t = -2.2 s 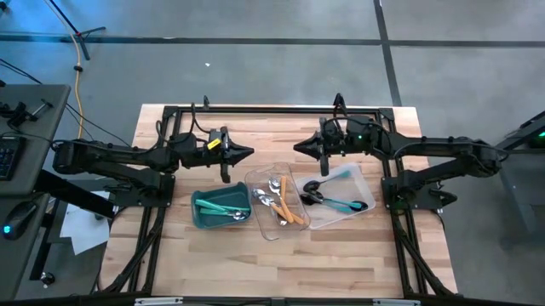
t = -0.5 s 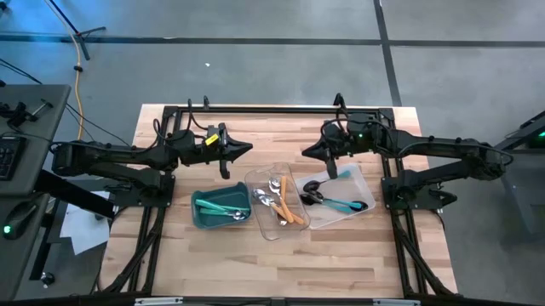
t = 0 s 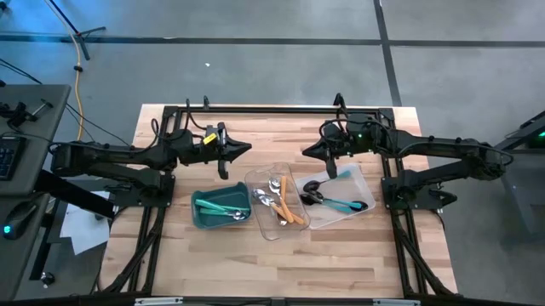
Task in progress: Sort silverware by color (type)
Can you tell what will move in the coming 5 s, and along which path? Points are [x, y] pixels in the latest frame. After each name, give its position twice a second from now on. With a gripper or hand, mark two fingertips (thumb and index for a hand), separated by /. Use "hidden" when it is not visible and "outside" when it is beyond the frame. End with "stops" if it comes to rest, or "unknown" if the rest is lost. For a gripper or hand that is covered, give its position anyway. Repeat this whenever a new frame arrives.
robot's left gripper: [252, 146]/[252, 146] [244, 146]/[244, 146] [224, 143]/[224, 143] [217, 140]/[217, 140] [213, 145]/[213, 145] [194, 144]/[194, 144] [177, 138]/[177, 138] [189, 146]/[189, 146] [193, 149]/[193, 149] [211, 162]/[211, 162] [215, 168]/[215, 168]

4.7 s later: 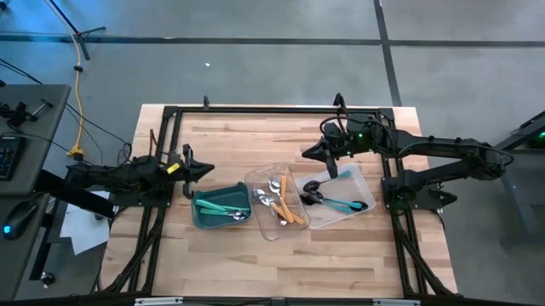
robot's right gripper: [303, 155]/[303, 155] [303, 155]/[303, 155] [305, 154]/[305, 154] [334, 160]/[334, 160] [348, 163]/[348, 163] [353, 162]/[353, 162] [353, 163]/[353, 163] [349, 159]/[349, 159] [344, 164]/[344, 164] [341, 170]/[341, 170] [341, 171]/[341, 171]

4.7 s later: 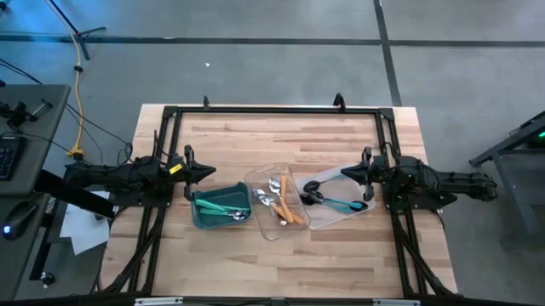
human hand: outside outside outside outside outside [0, 229]/[10, 223] [1, 214]/[17, 204] stops

